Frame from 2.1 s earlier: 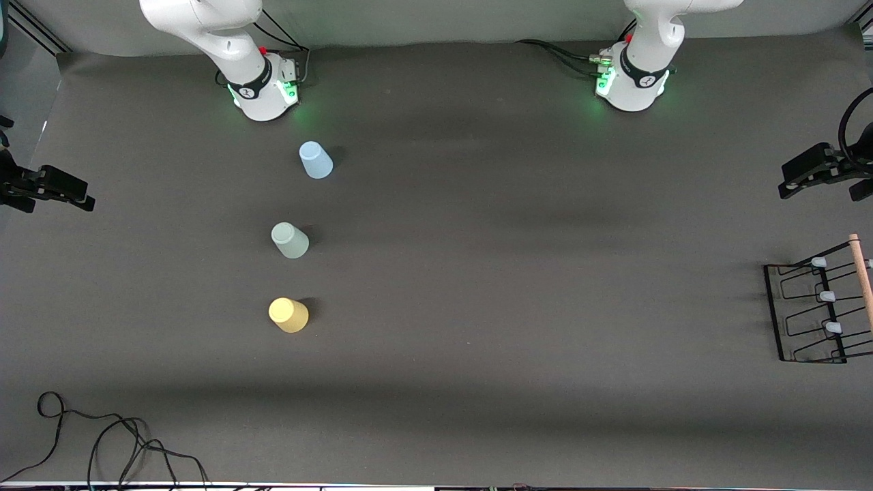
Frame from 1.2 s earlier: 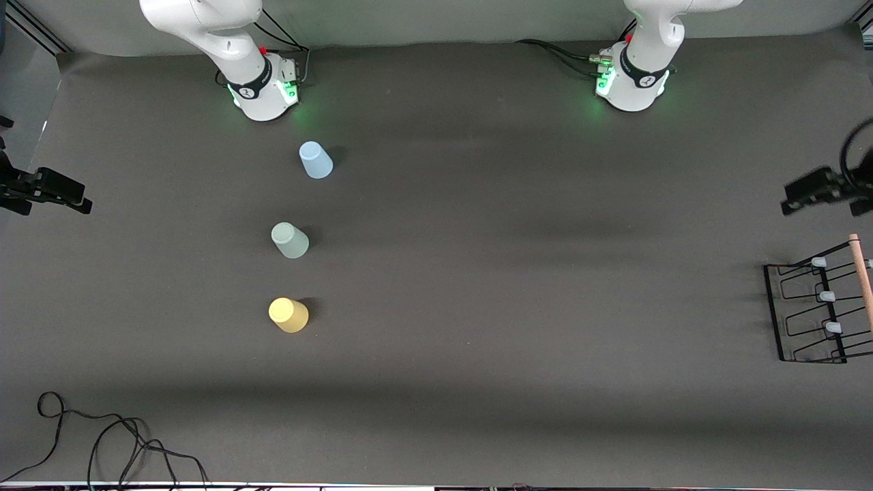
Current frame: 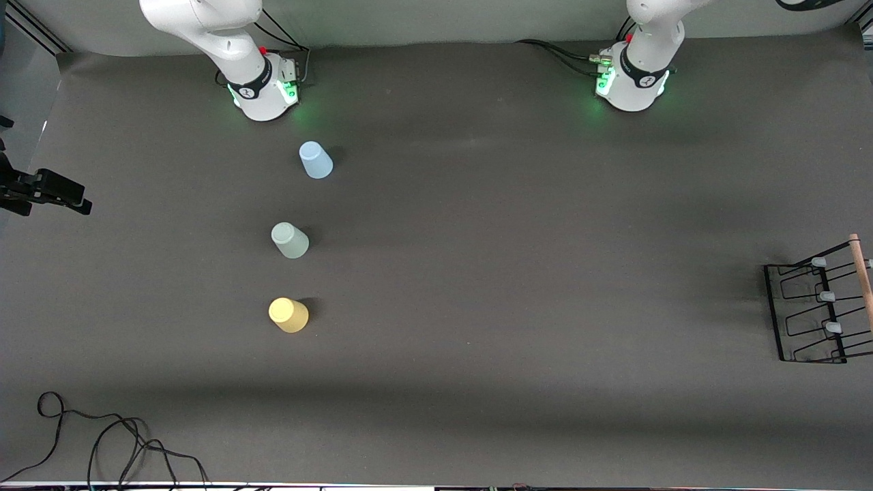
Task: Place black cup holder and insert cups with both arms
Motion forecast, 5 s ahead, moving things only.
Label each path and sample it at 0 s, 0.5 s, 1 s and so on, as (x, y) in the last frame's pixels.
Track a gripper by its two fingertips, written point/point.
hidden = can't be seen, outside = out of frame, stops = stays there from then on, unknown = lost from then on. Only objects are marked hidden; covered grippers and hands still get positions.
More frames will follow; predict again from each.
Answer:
black wire cup holder with wooden handle: (827, 306) (827, 306) (826, 306) (821, 307) (806, 319) (714, 316) (592, 302) (502, 272) (473, 256) (462, 254) (456, 253)
robot's left gripper: outside (854, 283)/outside (853, 286)/(871, 288) (854, 288)/(862, 289) (839, 299)/(847, 299) (738, 304)/(746, 305) (591, 285)/(598, 286) (503, 254)/(510, 254) (469, 237)/(476, 237) (454, 235)/(461, 234) (447, 234)/(454, 233)
robot's right gripper: (32, 210)/(88, 210) (32, 210)/(88, 210) (32, 210)/(88, 210) (32, 210)/(88, 210) (32, 210)/(88, 210) (32, 210)/(88, 210) (32, 210)/(87, 210) (32, 210)/(87, 210) (35, 212)/(90, 212) (43, 218)/(97, 217) (52, 222)/(105, 221)

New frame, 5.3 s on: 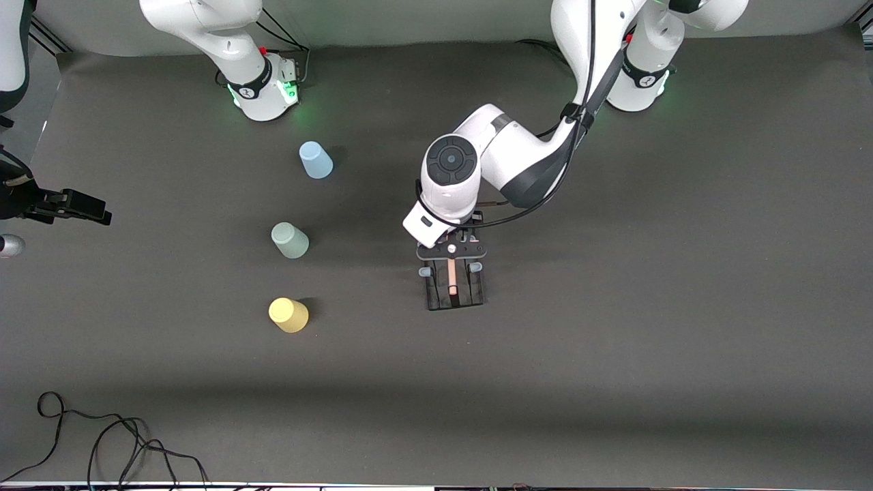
pale green cup: (289, 240) (289, 240) (289, 240) (289, 240) (289, 240) (289, 240) (289, 240) (289, 240) (292, 241) (286, 233) (306, 222)
robot's left gripper: (445, 232)/(452, 232) (439, 231)/(455, 231) (439, 238)/(481, 236) (530, 270)/(579, 265) (655, 294)/(709, 287) (735, 250)/(793, 243) (732, 229)/(791, 224) (751, 220)/(808, 218) (754, 214)/(813, 213) (754, 204)/(814, 202) (753, 204)/(812, 203)
robot's right gripper: (55, 218)/(107, 220) (86, 208)/(135, 218) (126, 197)/(170, 210) (172, 203)/(214, 213) (221, 223)/(258, 232) (255, 231)/(289, 239) (265, 238)/(297, 246) (270, 237)/(301, 244) (275, 238)/(297, 242) (271, 237)/(294, 242) (277, 218)/(301, 226)

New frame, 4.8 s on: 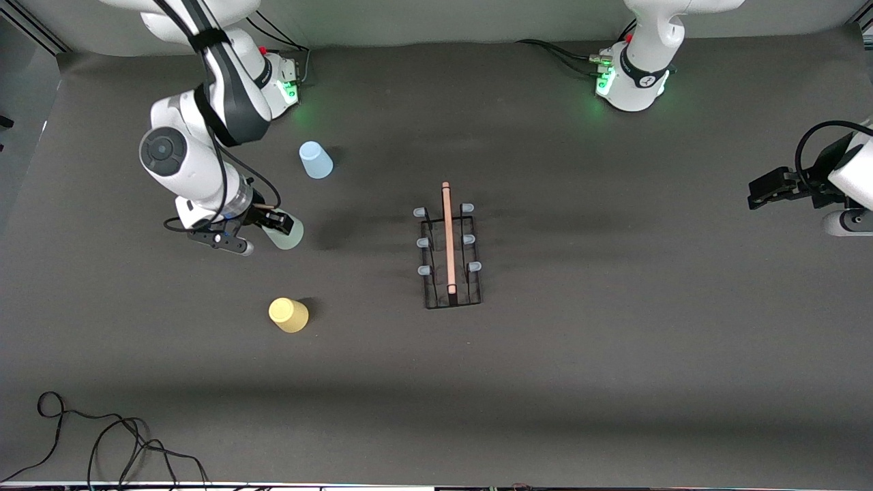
pale green cup: (282, 229) (332, 214) (385, 207) (412, 207) (421, 213) stops
robot's left gripper: (753, 204)/(813, 203) (753, 205)/(812, 204) (757, 209)/(817, 208) (757, 210)/(816, 208) (757, 210)/(816, 208) (759, 210)/(819, 208) (760, 210)/(819, 208) (765, 211)/(824, 209) stops
robot's right gripper: (263, 225)/(287, 231) (312, 207)/(336, 216) (369, 198)/(393, 208) (397, 197)/(421, 208) (400, 198)/(431, 213) (385, 209)/(419, 227) (292, 256)/(331, 269) (228, 295)/(267, 306) (243, 312)/(279, 323) (253, 315)/(288, 325) (263, 314)/(297, 323)

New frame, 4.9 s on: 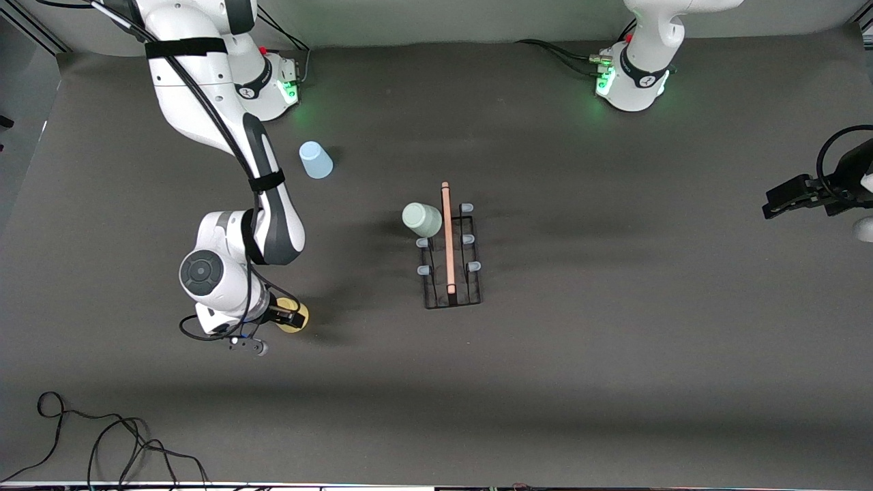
yellow cup: (288, 315) (293, 315) (297, 314) (339, 303) (380, 292) (415, 281) (424, 277) stops
robot's right gripper: (260, 314)/(294, 324) (275, 317)/(300, 324) (278, 316)/(302, 323) (293, 315)/(315, 326) (359, 294)/(381, 309) (398, 277)/(420, 291) (404, 277)/(426, 290) (397, 275)/(429, 294) (346, 283)/(383, 300) (227, 274)/(274, 283) (108, 239)/(161, 246)

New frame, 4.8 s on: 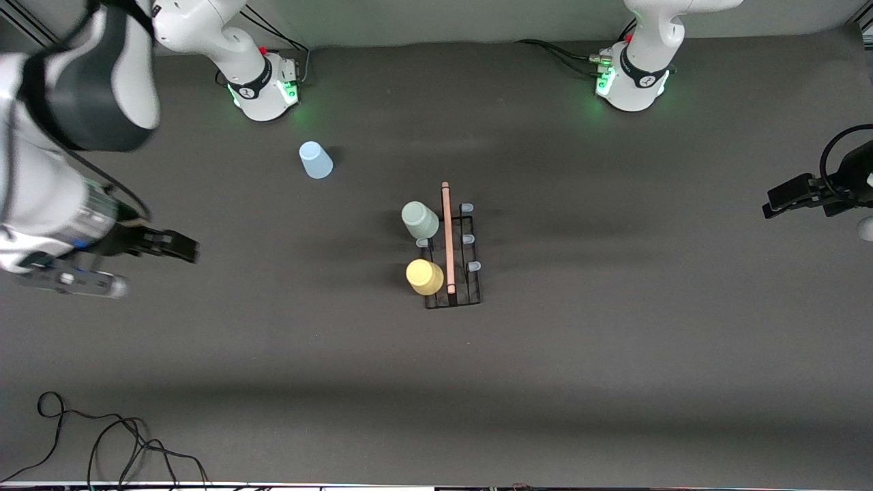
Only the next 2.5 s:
robot's right gripper: (145, 252)/(195, 258) (98, 232)/(151, 238) (80, 231)/(132, 240) (82, 237)/(131, 244) (68, 232)/(117, 237) (71, 223)/(119, 227)

